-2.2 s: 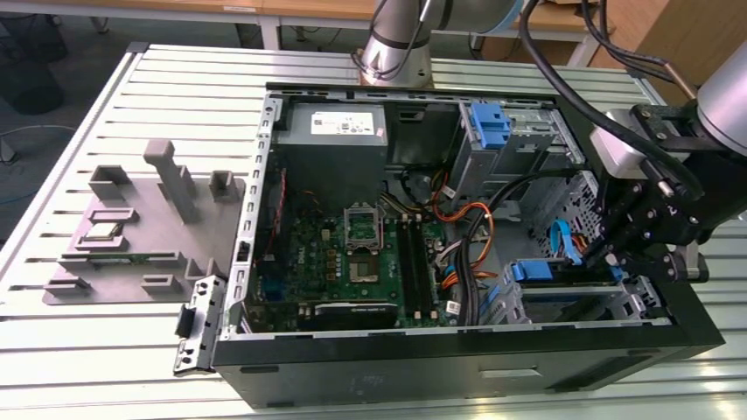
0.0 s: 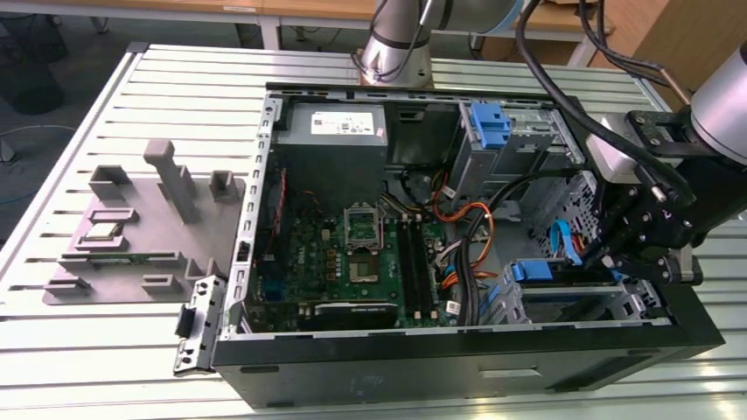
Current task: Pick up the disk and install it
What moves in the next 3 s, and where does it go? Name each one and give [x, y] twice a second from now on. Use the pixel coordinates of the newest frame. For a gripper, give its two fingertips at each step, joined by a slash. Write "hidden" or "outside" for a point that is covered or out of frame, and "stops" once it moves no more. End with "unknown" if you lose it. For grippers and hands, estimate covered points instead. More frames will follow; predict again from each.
gripper: [595, 262]/[597, 269] [595, 262]/[597, 269] [594, 262]/[597, 269] [593, 259]/[599, 272] [594, 258]/[600, 271] [598, 254]/[604, 267] [603, 248]/[609, 262]

